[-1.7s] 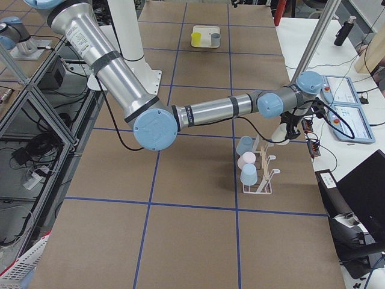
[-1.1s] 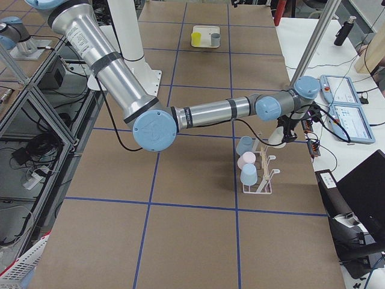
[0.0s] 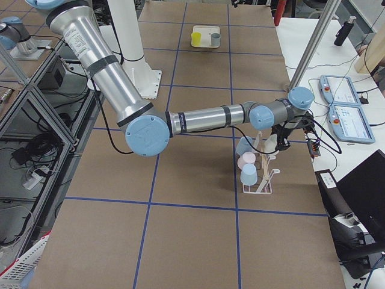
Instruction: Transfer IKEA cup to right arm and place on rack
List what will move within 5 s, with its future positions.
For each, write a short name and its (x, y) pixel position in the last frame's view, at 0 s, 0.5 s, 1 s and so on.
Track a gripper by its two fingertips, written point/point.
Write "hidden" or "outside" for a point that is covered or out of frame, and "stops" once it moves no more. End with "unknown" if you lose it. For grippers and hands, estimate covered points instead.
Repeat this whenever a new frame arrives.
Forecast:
grey cup: (215, 40) (215, 40) (215, 40) (215, 40) (215, 40) (215, 40) (215, 40) (215, 40) (216, 38) (217, 34) (219, 32)
robot's left gripper: (233, 6)/(235, 8) (233, 6)/(235, 8) (232, 4)/(234, 6) (231, 3)/(233, 6) (226, 12)/(228, 16) (219, 21)/(221, 26) (215, 28)/(216, 33) (213, 32)/(214, 37) (212, 35)/(213, 39) (213, 37)/(213, 37) (218, 28)/(218, 28)
robot's right gripper: (272, 136)/(276, 148) (269, 136)/(273, 148) (266, 137)/(270, 148) (265, 134)/(270, 148) (266, 130)/(273, 146) (273, 122)/(280, 139) (270, 114)/(277, 131) (261, 112)/(268, 128) (259, 112)/(265, 129) (257, 111)/(263, 127) (252, 100)/(256, 116)

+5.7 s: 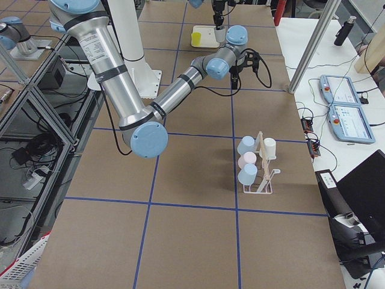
grey cup: (220, 34) hidden hidden (216, 25) (211, 19) (207, 14) (204, 11) (201, 9) (199, 10) (197, 10) (195, 11)
robot's left gripper: (217, 32)/(218, 32) (215, 38)/(215, 38) (214, 36)/(214, 36) (213, 28)/(213, 27) (206, 19)/(207, 19) (201, 18)/(202, 18) (200, 15)/(200, 14) (196, 13)/(197, 13) (194, 14)/(194, 13) (191, 15)/(192, 15) (190, 16)/(191, 16)
robot's right gripper: (233, 73)/(233, 88) (225, 52)/(222, 69) (218, 36)/(214, 54) (210, 25)/(207, 42) (207, 17)/(204, 35) (203, 11)/(201, 29) (198, 8)/(196, 25) stops

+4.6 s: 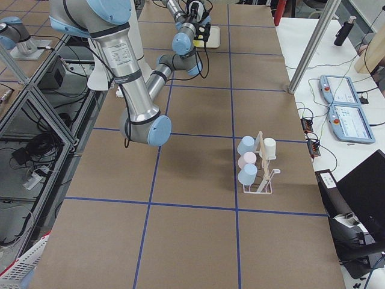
grey cup: (197, 10) (195, 11) (200, 15) (206, 19) (213, 23) (230, 40) (249, 62) (264, 93) (280, 124) (287, 145) (281, 150)
robot's left gripper: (191, 15)/(191, 15) (190, 16)/(190, 16) (189, 17)/(190, 16) (188, 18)/(197, 9) (202, 19)/(210, 7) (215, 20)/(220, 13) (217, 23)/(220, 21) (220, 20)/(222, 21) (218, 15)/(219, 20) (216, 12)/(217, 18) (215, 12)/(217, 17)
robot's right gripper: (197, 6)/(195, 23) (197, 6)/(195, 23) (197, 8)/(195, 21) (197, 8)/(195, 21) (210, 18)/(209, 31) (231, 35)/(230, 49) (249, 54)/(250, 68) (269, 84)/(271, 96) (293, 118)/(297, 131) (287, 137)/(292, 150) (282, 144)/(286, 157)

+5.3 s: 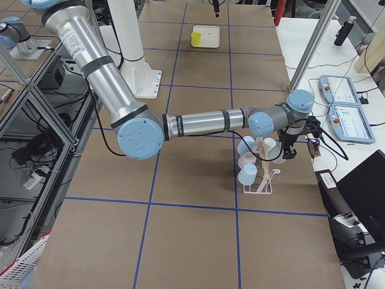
grey cup: (278, 153) (276, 155) (274, 158) (272, 160) stops
robot's left gripper: (215, 12)/(217, 17) (215, 13)/(216, 18) (211, 18)/(213, 23) (209, 20)/(211, 25) (208, 20)/(209, 25) (203, 26)/(204, 31) (198, 29)/(198, 35) (196, 31)/(196, 37) (195, 34)/(195, 38) (195, 36)/(195, 37) (194, 31)/(194, 31)
robot's right gripper: (280, 145)/(285, 157) (276, 146)/(280, 158) (273, 148)/(277, 160) (271, 145)/(278, 161) (272, 144)/(278, 161) (273, 142)/(279, 159) (274, 133)/(280, 149) (269, 123)/(274, 140) (263, 109)/(266, 126) (252, 98)/(253, 116) (250, 97)/(252, 114)

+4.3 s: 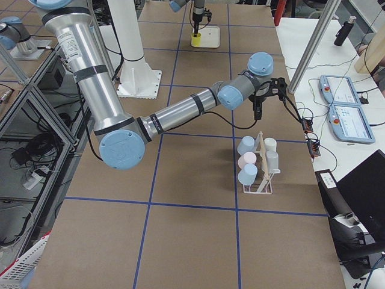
yellow cup: (196, 39) (200, 37) (204, 35) (209, 33) (205, 30) (201, 26) (197, 22) (192, 17) (190, 16) stops
robot's left gripper: (195, 35)/(195, 37) (194, 35)/(194, 35) (198, 27)/(198, 27) (206, 30)/(207, 31) (206, 36)/(206, 36) (204, 33)/(205, 32) (192, 28)/(193, 27) (188, 23)/(188, 23) (187, 22)/(187, 21) stops
robot's right gripper: (255, 100)/(257, 118) (251, 98)/(252, 115) (249, 94)/(249, 111) (235, 75)/(233, 91) (220, 43)/(216, 60) (210, 28)/(206, 46) (203, 21)/(201, 39) (196, 17)/(195, 35) (192, 14)/(190, 31) stops

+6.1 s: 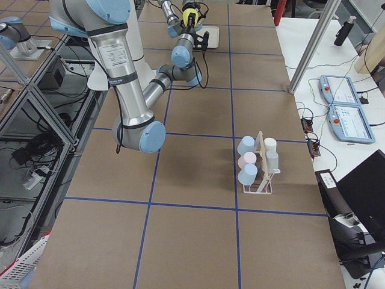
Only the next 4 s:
yellow cup: (191, 17) (217, 49) (243, 81) (269, 113) (280, 134) (291, 153) (288, 162) (282, 166) (278, 170)
robot's left gripper: (187, 25)/(196, 13) (204, 26)/(210, 12) (215, 33)/(219, 22) (224, 33)/(227, 27) (233, 24)/(235, 22) (239, 13)/(239, 16) (236, 10)/(235, 15) stops
robot's right gripper: (194, 16)/(193, 28) (213, 43)/(214, 55) (247, 77)/(249, 90) (270, 103)/(275, 115) (298, 127)/(303, 139) (300, 143)/(305, 156) (292, 155)/(296, 169) (287, 157)/(291, 170) (282, 160)/(286, 173)

